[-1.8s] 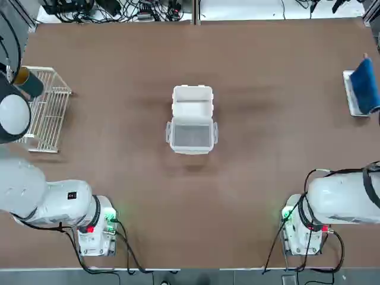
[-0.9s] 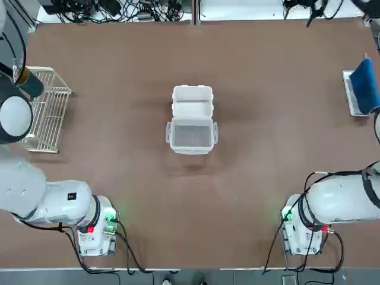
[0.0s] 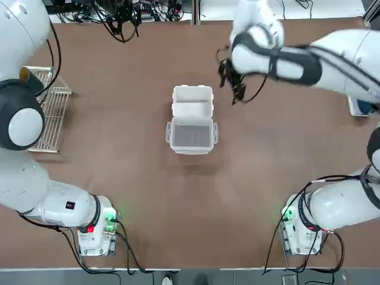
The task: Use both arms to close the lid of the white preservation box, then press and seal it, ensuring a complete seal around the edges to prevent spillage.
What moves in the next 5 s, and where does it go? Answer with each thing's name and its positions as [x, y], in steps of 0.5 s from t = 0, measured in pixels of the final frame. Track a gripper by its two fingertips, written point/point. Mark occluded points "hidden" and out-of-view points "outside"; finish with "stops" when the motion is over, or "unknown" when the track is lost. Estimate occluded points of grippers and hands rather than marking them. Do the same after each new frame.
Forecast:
translucent white box lid: [192, 136] [192, 136] [192, 136] [192, 136] [192, 135] [192, 135] [192, 134] [191, 130] [191, 121] [192, 110] [192, 99]
left gripper: [123, 42]/[138, 36] [134, 46]/[140, 44] [140, 53]/[142, 52] [140, 55]/[142, 54] [138, 54]/[140, 53] [138, 52]/[140, 51] [137, 51]/[139, 50] [136, 48]/[138, 48] [135, 47]/[137, 46] stops
right gripper: [221, 87]/[233, 105] [203, 128]/[211, 142] [196, 154]/[200, 160] [195, 158]/[198, 160] [193, 155]/[197, 157] [193, 153]/[197, 155] [192, 149]/[196, 151] [192, 139]/[196, 141] [194, 121]/[197, 122] [196, 101]/[199, 102] [198, 80]/[201, 81]

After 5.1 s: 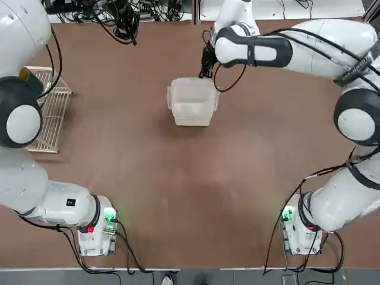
left gripper: [134, 46]/[136, 45] [132, 44]/[134, 43] [143, 52]/[145, 52] [157, 73]/[159, 72] [164, 87]/[167, 86] [166, 99]/[168, 98] [165, 98]/[167, 97] [165, 98]/[168, 97] [166, 98]/[168, 97] [167, 99]/[170, 98] [169, 101]/[172, 100]
right gripper: [199, 77]/[202, 78] [209, 54]/[211, 56] [201, 69]/[203, 70] [196, 83]/[198, 84] [195, 83]/[197, 84] [190, 86]/[193, 87] [187, 90]/[190, 91] stops

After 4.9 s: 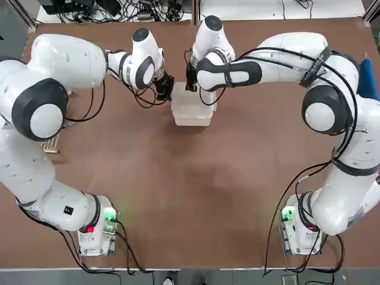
left gripper: [169, 101]/[172, 100] [169, 100]/[172, 99] [170, 100]/[172, 99] [170, 100]/[172, 99] [170, 100]/[172, 99] [171, 101]/[172, 99] [171, 101]/[173, 99] [171, 100]/[173, 99] [170, 97]/[172, 96] [171, 90]/[174, 89] [182, 88]/[185, 87]
right gripper: [186, 90]/[189, 91] [186, 90]/[189, 91] [186, 90]/[189, 91] [186, 90]/[189, 91] [186, 90]/[189, 91] [186, 90]/[189, 91] [186, 90]/[189, 91] [186, 90]/[189, 91] [187, 88]/[190, 89] [192, 83]/[195, 84] [208, 75]/[210, 76]

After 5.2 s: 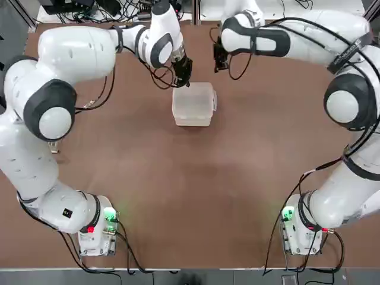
left gripper: [186, 87]/[189, 87] [195, 88]/[198, 88] [200, 91]/[203, 90] stops
right gripper: [214, 71]/[217, 72] [221, 82]/[224, 83] [222, 89]/[225, 91] [221, 94]/[223, 96] [217, 98]/[219, 100] [214, 100]/[217, 102] stops

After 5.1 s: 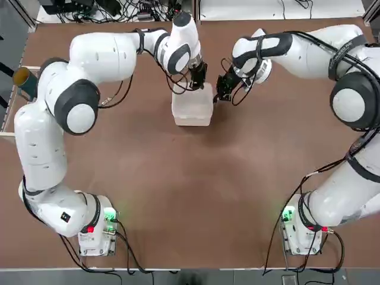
left gripper: [201, 90]/[203, 89] [190, 81]/[192, 80] [184, 90]/[186, 90] [178, 98]/[180, 98] stops
right gripper: [213, 101]/[216, 103] [217, 80]/[218, 81] [209, 65]/[211, 67] [200, 57]/[202, 59] [196, 69]/[198, 71] [194, 80]/[196, 81] [194, 82]/[195, 83] stops

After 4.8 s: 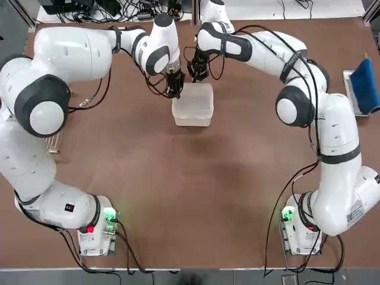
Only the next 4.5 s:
left gripper: [177, 99]/[179, 99] [177, 99]/[179, 99] [177, 99]/[179, 99] [177, 99]/[179, 99] [177, 99]/[179, 99] [175, 96]/[177, 96] [160, 71]/[162, 71] [126, 47]/[139, 39] [94, 31]/[110, 22] outside
right gripper: [192, 83]/[194, 84] [194, 83]/[195, 84] [194, 83]/[195, 84] [194, 83]/[196, 84] [194, 83]/[196, 84] [199, 67]/[201, 76] [224, 29]/[227, 35] outside outside outside

